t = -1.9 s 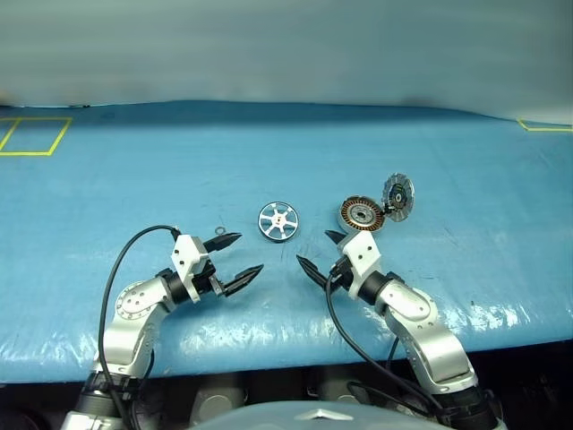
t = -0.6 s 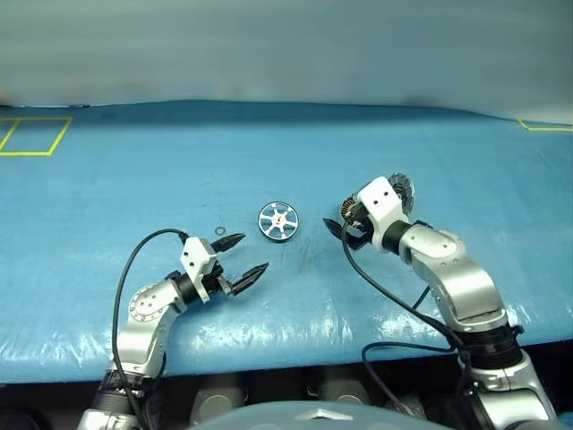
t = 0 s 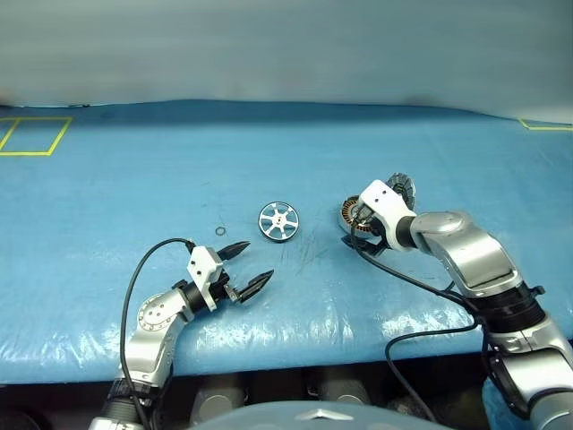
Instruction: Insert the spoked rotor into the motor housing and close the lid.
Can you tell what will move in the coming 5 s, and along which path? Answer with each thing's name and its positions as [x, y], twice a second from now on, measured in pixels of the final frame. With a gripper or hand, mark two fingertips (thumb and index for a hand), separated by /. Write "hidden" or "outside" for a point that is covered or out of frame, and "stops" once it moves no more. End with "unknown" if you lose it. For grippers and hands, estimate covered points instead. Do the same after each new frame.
motor housing with attached lid: [376, 207] [358, 225] [341, 242] [324, 258] [322, 256] [320, 254] [339, 242] [400, 246] [415, 248] stops
right gripper: [341, 238]/[366, 207] [332, 258]/[350, 223] [323, 277]/[334, 240] [313, 295]/[318, 254] [312, 299]/[313, 258] [310, 303]/[309, 262] [308, 302]/[306, 264] [308, 298]/[307, 262] [311, 292]/[313, 257] [325, 285]/[329, 251] [356, 287]/[362, 251]
human hand: outside outside outside outside outside [376, 243]/[365, 245] [351, 243]/[342, 234] [419, 250]/[407, 238] outside outside outside

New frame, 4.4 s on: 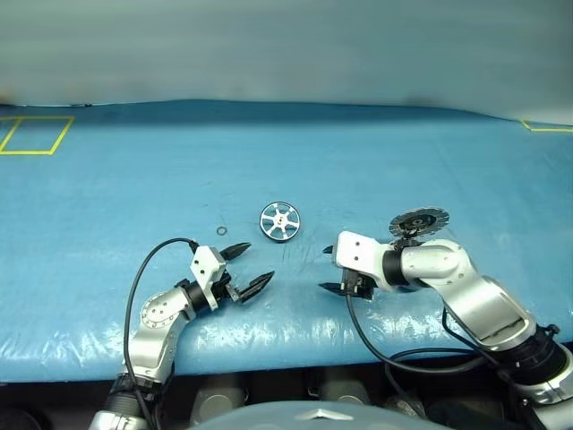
motor housing with attached lid: [415, 248] [415, 248] [415, 248] [415, 249] [408, 254] [347, 258] [316, 255] [315, 257] [304, 257] stops
right gripper: [319, 285]/[322, 251] [350, 287]/[356, 251] [381, 289]/[389, 251] [404, 289]/[414, 251] [396, 281]/[404, 246] [341, 289]/[345, 251] [311, 285]/[313, 248] [310, 290]/[310, 251] [304, 295]/[306, 255] [305, 292]/[314, 258] [309, 287]/[325, 261]

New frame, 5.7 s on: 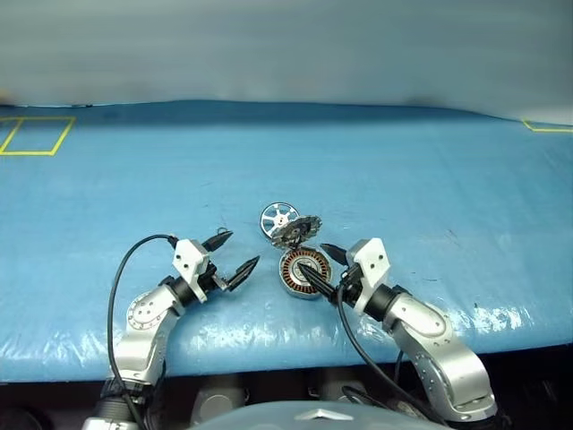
left gripper: [233, 232]/[260, 256] [196, 200]/[228, 219] [210, 213]/[238, 232] [209, 219]/[236, 236] [215, 221]/[236, 234] [222, 224]/[235, 232] [223, 227]/[232, 233] [241, 236]/[248, 246] [224, 222]/[234, 231] [218, 224]/[229, 232] [214, 219]/[230, 230]
right gripper: [297, 262]/[320, 245] [295, 263]/[318, 245] [301, 266]/[323, 248] [303, 267]/[325, 250] [301, 276]/[322, 256] [299, 286]/[318, 264] [299, 288]/[318, 263] [306, 283]/[327, 260] stops

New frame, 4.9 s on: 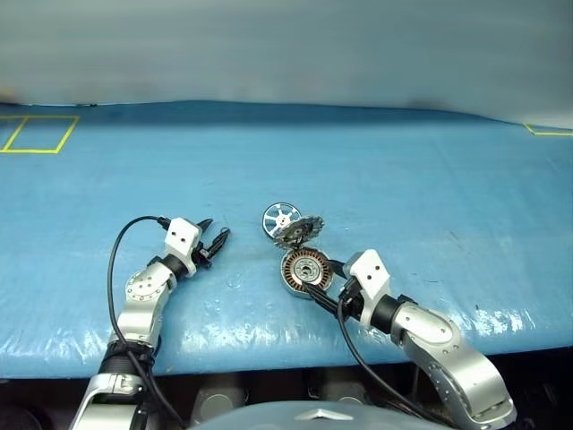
small metal washer: [224, 232] [224, 232] [221, 230] [223, 230] [228, 235] [263, 248] [301, 257] [307, 265] [310, 267] stops
left gripper: [213, 219]/[229, 230] [218, 219]/[235, 228] [221, 223]/[237, 233] [222, 225]/[232, 231] [227, 230]/[237, 237] [265, 242]/[270, 253] [304, 250]/[304, 263] [311, 258]/[311, 272] [313, 259]/[315, 272] [314, 262]/[315, 275] [314, 263]/[314, 277]
right gripper: [303, 282]/[326, 261] [300, 284]/[321, 262] [296, 287]/[317, 265] [296, 287]/[317, 264] [298, 282]/[319, 261] [308, 268]/[334, 251] [315, 275]/[339, 256] [313, 277]/[335, 258] stops

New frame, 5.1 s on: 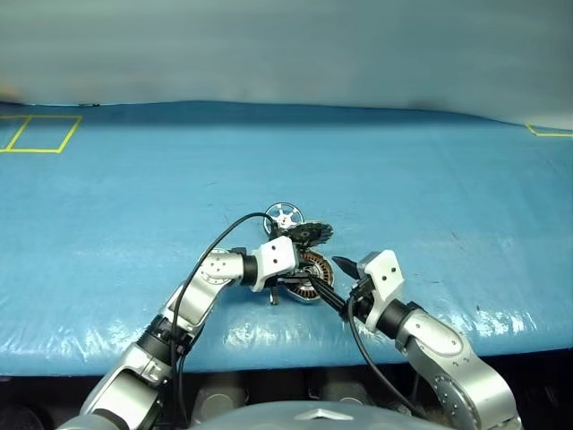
left gripper: [313, 263]/[313, 277] [310, 265]/[307, 281] [311, 265]/[308, 282] [302, 260]/[303, 288] [286, 257]/[295, 288] [271, 265]/[281, 293] [270, 269]/[279, 298] [270, 267]/[279, 296] [269, 254]/[279, 282] [258, 215]/[270, 238] [273, 194]/[277, 220]
right gripper: [309, 275]/[332, 257] [306, 275]/[329, 257] [307, 276]/[330, 257] [305, 271]/[323, 255] [307, 263]/[313, 255] [306, 262]/[307, 256] [302, 273]/[308, 268] [299, 273]/[303, 268] [302, 268]/[306, 263] [303, 275]/[308, 271] [312, 283]/[316, 279]

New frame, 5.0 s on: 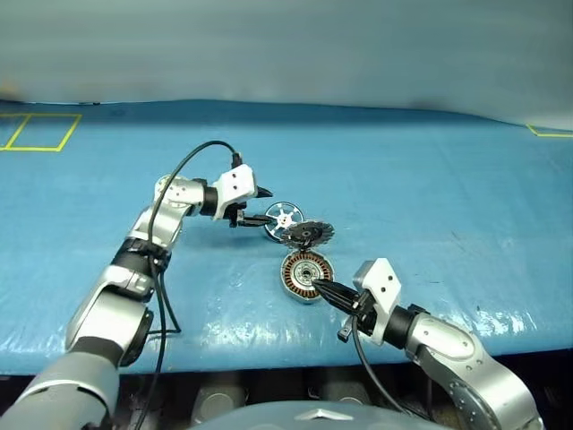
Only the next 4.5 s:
spoked rotor: [283, 221] [286, 221] [286, 221] [286, 221] [286, 221] [268, 246] [270, 254] [302, 255] [304, 262] [307, 269]
left gripper: [273, 194]/[277, 220] [281, 201]/[278, 223] [291, 207]/[279, 228] [293, 211]/[281, 231] [295, 215]/[282, 233] [272, 236]/[263, 260] [267, 243]/[266, 271] [297, 243]/[297, 270] [300, 247]/[298, 276] [301, 250]/[299, 286]
right gripper: [312, 283]/[316, 279] [316, 282]/[320, 279] [317, 279]/[321, 275] [320, 279]/[323, 276] [322, 278]/[325, 274] [319, 272]/[323, 268] stops

